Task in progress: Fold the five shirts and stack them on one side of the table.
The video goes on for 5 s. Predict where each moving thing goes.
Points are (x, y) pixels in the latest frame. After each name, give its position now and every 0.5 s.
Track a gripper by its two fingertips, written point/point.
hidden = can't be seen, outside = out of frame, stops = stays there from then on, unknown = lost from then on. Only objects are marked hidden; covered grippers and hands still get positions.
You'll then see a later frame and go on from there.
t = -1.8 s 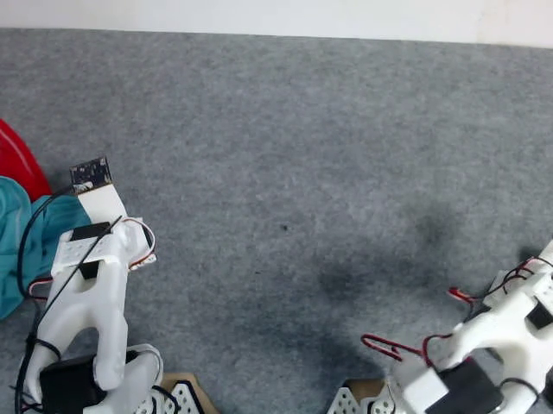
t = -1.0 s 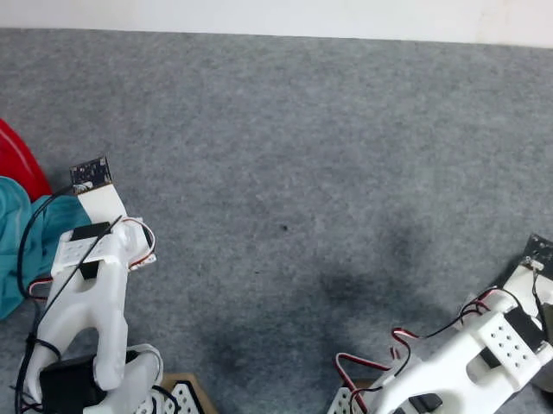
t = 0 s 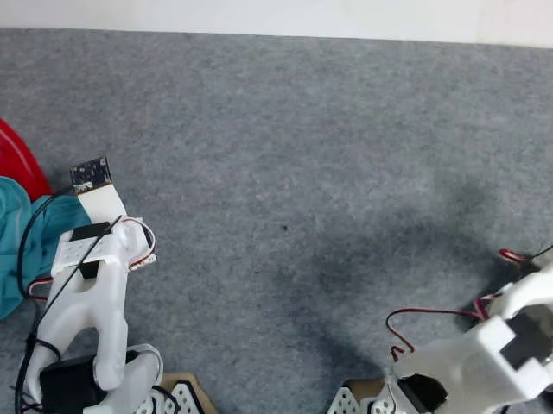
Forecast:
dark olive folded shirt: (529, 349) (529, 349) (529, 349) (532, 338) (537, 329) stops
left gripper: (116, 273)/(126, 269) (116, 273)/(126, 269) (116, 273)/(126, 269) (116, 273)/(126, 269) (116, 273)/(126, 269) (116, 273)/(126, 269) (116, 273)/(126, 269) (111, 272)/(121, 268) (64, 274)/(73, 268) (4, 278)/(12, 269) outside
right gripper: (529, 298)/(536, 307) (541, 274)/(548, 283) (544, 285)/(551, 293) outside outside outside outside outside outside (477, 227)/(487, 231) (421, 258)/(431, 259)

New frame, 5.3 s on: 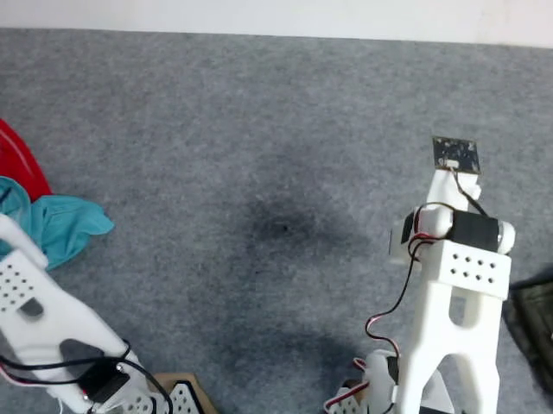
left gripper: outside outside outside outside (389, 227)/(396, 230) (291, 161)/(332, 148) (108, 69)/(195, 17) (39, 154)/(115, 107) (15, 252)/(67, 197) (12, 272)/(50, 229) (12, 281)/(38, 252)
right gripper: (420, 259)/(430, 260) (420, 259)/(430, 260) (420, 259)/(430, 261) (419, 261)/(429, 264) (418, 263)/(428, 266) (416, 263)/(426, 265) (400, 261)/(410, 261) (347, 273)/(358, 270) stops

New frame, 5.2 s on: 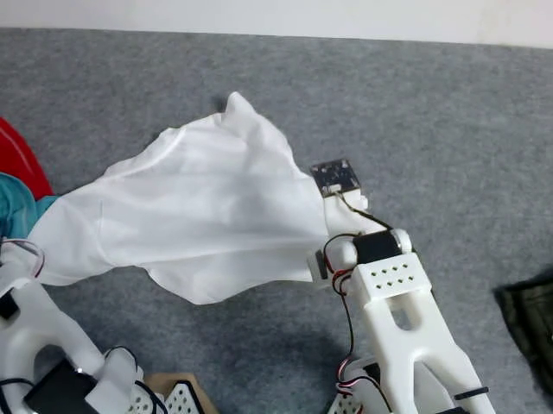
white T-shirt with cartoon print: (207, 216) (207, 216) (213, 214) (220, 212) (224, 209) (224, 206) (223, 194) (225, 188) (228, 187) (231, 187) (232, 189)
left gripper: (12, 285)/(33, 261) (21, 280)/(31, 269) (24, 255)/(32, 247) (26, 225)/(33, 217) (30, 200)/(38, 192) (37, 183)/(45, 175) (45, 183)/(52, 175) (56, 185)/(64, 177) (67, 187)/(74, 180) (76, 192)/(83, 185) (77, 193)/(84, 185)
right gripper: (346, 278)/(356, 274) (346, 278)/(356, 274) (314, 292)/(325, 282) (274, 310)/(287, 292) (243, 315)/(256, 289) (224, 300)/(236, 266) (259, 254)/(268, 238) (291, 226)/(299, 220) (312, 215)/(321, 210) (332, 204)/(342, 201) (242, 231)/(293, 201)

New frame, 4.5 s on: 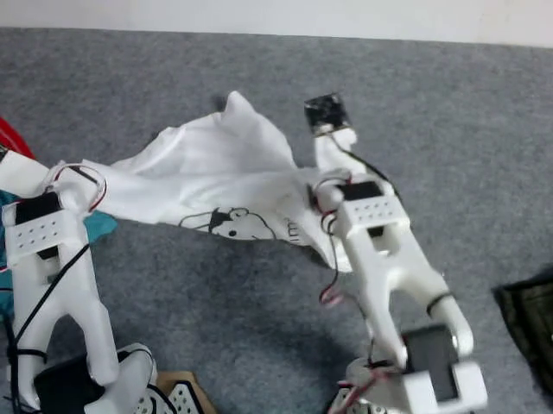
right gripper: (332, 204)/(342, 201) (242, 231)/(293, 201) (259, 237)/(296, 211) (287, 223)/(301, 214) (294, 214)/(306, 207) (301, 205)/(312, 200) (299, 207)/(312, 201) (281, 227)/(302, 213) (286, 230)/(302, 220) (310, 237)/(320, 233) (336, 254)/(346, 251)

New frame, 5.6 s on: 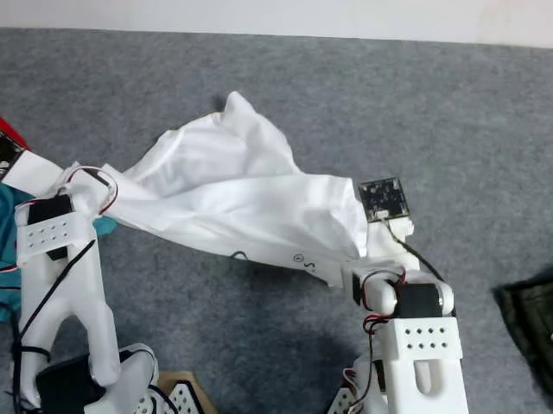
white T-shirt with cartoon print: (241, 199) (242, 203) (243, 205) (243, 205) (243, 205) (240, 199) (237, 192) (239, 194) (246, 214) (246, 228) (243, 233)
left gripper: (86, 196)/(93, 188) (88, 196)/(95, 188) (90, 197)/(97, 189) (91, 197)/(98, 190) (92, 198)/(98, 190) (88, 185)/(95, 177) (83, 168)/(91, 160) (78, 159)/(87, 150) (75, 159)/(84, 151) (81, 166)/(90, 158) (95, 182)/(103, 174)
right gripper: (366, 274)/(377, 273) (333, 245)/(359, 237) (309, 222)/(345, 210) (320, 225)/(348, 218) (329, 234)/(343, 230) (340, 223)/(354, 223) (353, 208)/(370, 210) (354, 230)/(382, 228) (338, 286)/(381, 272) (323, 315)/(360, 291) (303, 341)/(319, 307)

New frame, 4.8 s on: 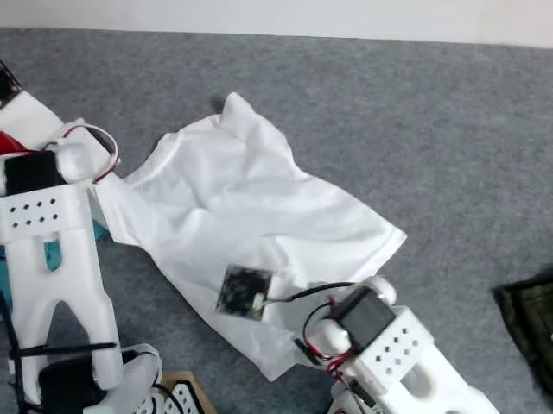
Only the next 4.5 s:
white T-shirt with cartoon print: (244, 229) (243, 238) (238, 237) (234, 236) (229, 235) (217, 234) (213, 235) (213, 235) (219, 234) (227, 216)
left gripper: (90, 175)/(98, 167) (103, 191)/(111, 184) (86, 192)/(94, 184) (70, 193)/(77, 184) (54, 193)/(60, 185) (15, 223)/(20, 214) (2, 232)/(7, 223) (3, 230)/(9, 221) (31, 223)/(38, 213) (48, 181)/(55, 172)
right gripper: (315, 347)/(337, 319) (285, 332)/(292, 289) (269, 341)/(276, 308) (253, 349)/(259, 327) (238, 358)/(243, 347) (234, 372)/(238, 362) (230, 381)/(233, 370) (227, 366)/(232, 355) (240, 328)/(246, 318) (270, 250)/(287, 241)

